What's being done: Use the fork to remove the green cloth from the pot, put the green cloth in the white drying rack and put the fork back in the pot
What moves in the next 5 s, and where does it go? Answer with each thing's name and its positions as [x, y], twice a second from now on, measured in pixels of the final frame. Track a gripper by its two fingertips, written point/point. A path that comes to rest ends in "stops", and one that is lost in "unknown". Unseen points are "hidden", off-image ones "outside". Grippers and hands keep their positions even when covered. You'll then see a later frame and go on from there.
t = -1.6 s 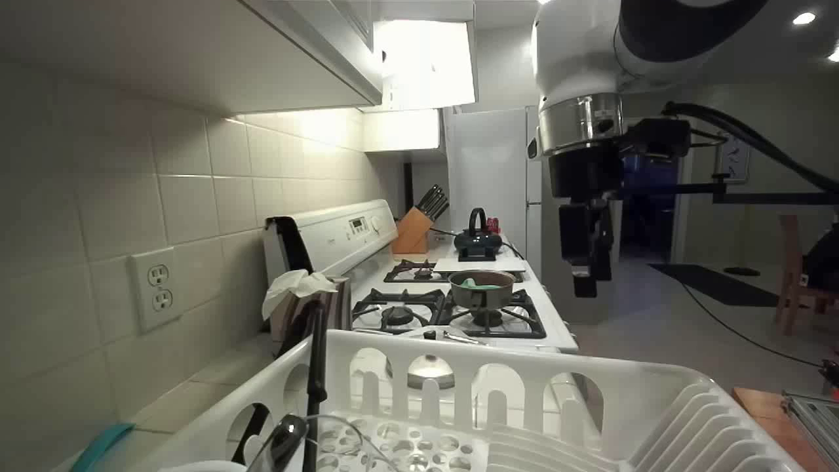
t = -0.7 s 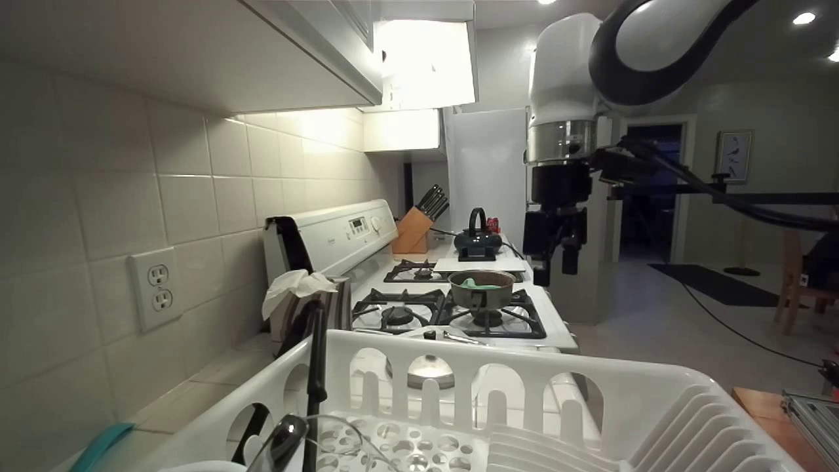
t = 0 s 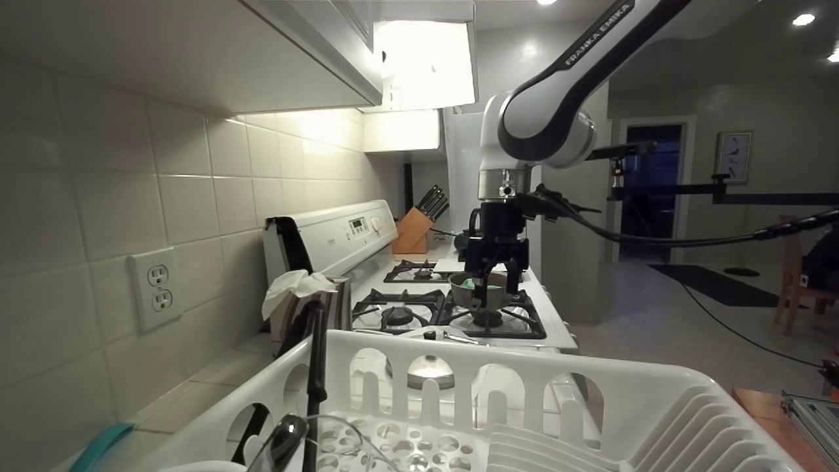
gripper: [514, 293]/[485, 299] [488, 316]/[458, 323] [482, 327]/[454, 334] [483, 327]/[452, 325] [506, 321]/[479, 307] [512, 313]/[487, 301] [510, 314]/[484, 301] [492, 326]/[466, 318] [478, 333]/[453, 327] [472, 339]/[454, 335] [471, 339]/[453, 335]

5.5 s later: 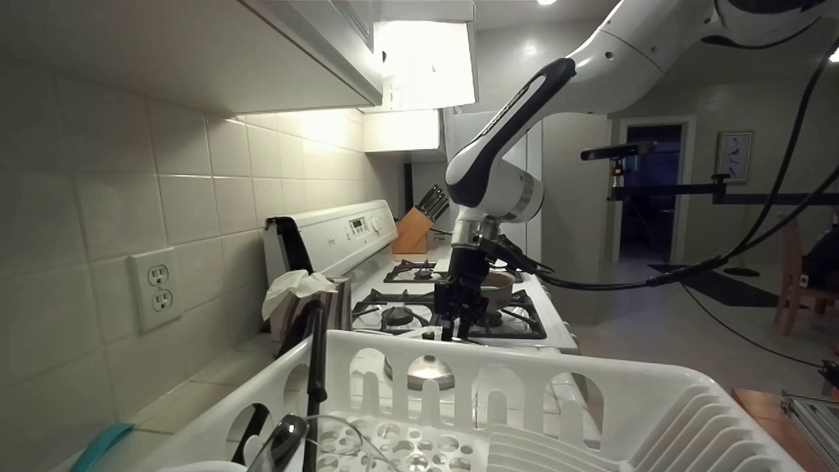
metal fork: [477, 346] [483, 355] [488, 339] [491, 311] [495, 283] [511, 246] [529, 227] [530, 229] [519, 230] [509, 230] [507, 244]
gripper: [464, 346]/[449, 343] [453, 342]/[451, 341] [453, 335]/[451, 335] [457, 300]/[455, 299] [480, 264]/[478, 263] [512, 221]/[510, 220] [539, 196]/[537, 195] [540, 199]/[538, 198] [526, 194]/[524, 193] [512, 200]/[510, 198] [522, 221]/[521, 219]

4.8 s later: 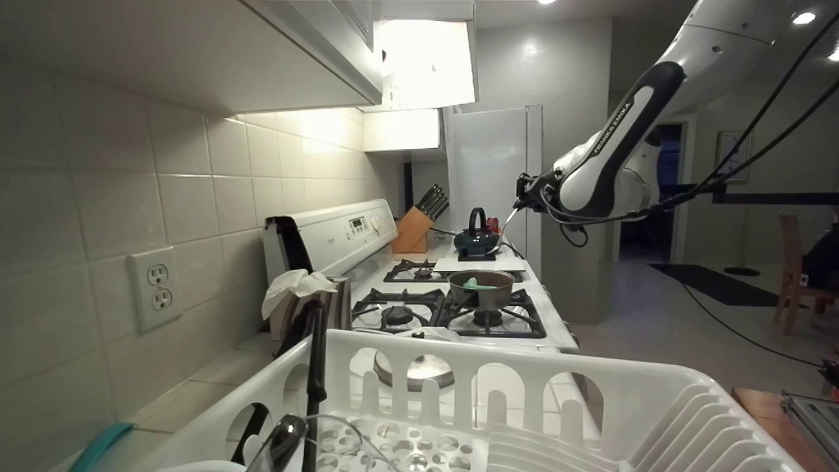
metal fork: [502, 231] [512, 261] [510, 266] [501, 271] [487, 273] [482, 275] [472, 272] [468, 256] [466, 239] [472, 218] [490, 229]
green cloth: [478, 286] [479, 286] [480, 286] [479, 286] [475, 286] [472, 287] [464, 288] [460, 281] [455, 276] stops
gripper: [516, 208]/[514, 206] [524, 237]/[523, 236] [520, 241]/[518, 240] [505, 250]/[504, 249] [493, 250]/[492, 249] [487, 255]/[486, 254] [477, 253]/[476, 252] [476, 238]/[475, 237] [478, 215]/[477, 214] [483, 189]/[482, 187] [496, 197]/[495, 196]

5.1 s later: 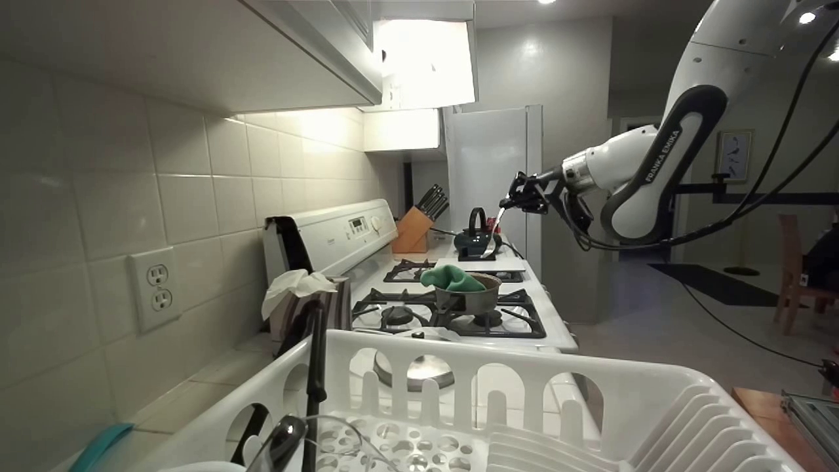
metal fork: [496, 232] [505, 255] [493, 257] [484, 261] [475, 266] [466, 270] [458, 272] [457, 272] [463, 269] [476, 269] [477, 257]
green cloth: [451, 279] [451, 279] [451, 279] [451, 279] [451, 279] [451, 279] [448, 279] [447, 278] [456, 278] [467, 279] [472, 273]
gripper: [501, 207]/[500, 206] [507, 227]/[505, 226] [493, 226]/[491, 225] [489, 235]/[488, 235] [483, 239]/[482, 239] [466, 245]/[465, 245] [457, 250]/[455, 250] [460, 251]/[459, 249] [474, 249]/[473, 247] [492, 255]/[491, 253] [493, 245]/[492, 243]

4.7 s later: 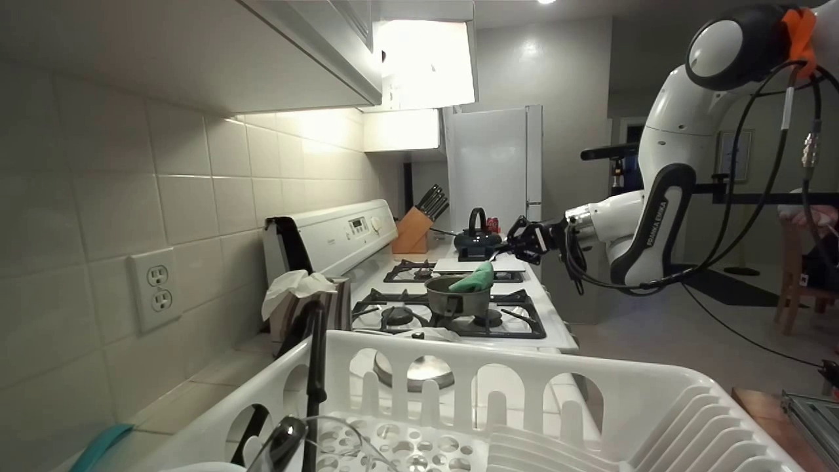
metal fork: [482, 267] [473, 248] [466, 238] [450, 231] [430, 229] [416, 235] [411, 244] [406, 249] [388, 254] [349, 265] [340, 301]
green cloth: [473, 279] [471, 268] [463, 257] [448, 249] [430, 250] [416, 261] [412, 274] [408, 283] [391, 299] [367, 331] [371, 383]
gripper: [496, 253]/[496, 251] [486, 236]/[485, 234] [474, 221]/[473, 219] [455, 209]/[454, 207] [429, 199]/[428, 197] [409, 210]/[408, 208] [403, 216]/[402, 213] [401, 219]/[400, 217] [374, 225]/[372, 223] [319, 210]/[317, 208] [294, 265]/[292, 263]

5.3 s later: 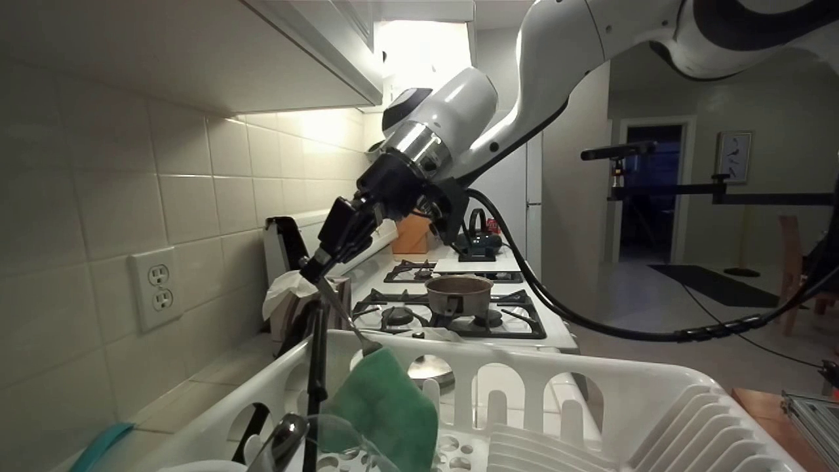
metal fork: [350, 324] [342, 310] [322, 282] [322, 252] [358, 247] [415, 251] [446, 246] [465, 234] [477, 213] [487, 206] [497, 219]
gripper: [311, 286]/[309, 285] [309, 271]/[308, 271] [296, 241]/[294, 241] [312, 208]/[310, 207] [342, 201]/[340, 200] [414, 213]/[412, 212] [462, 203]/[460, 201] [477, 194]/[474, 193] [490, 178]/[488, 176] [509, 179]/[507, 177] [513, 196]/[511, 195]

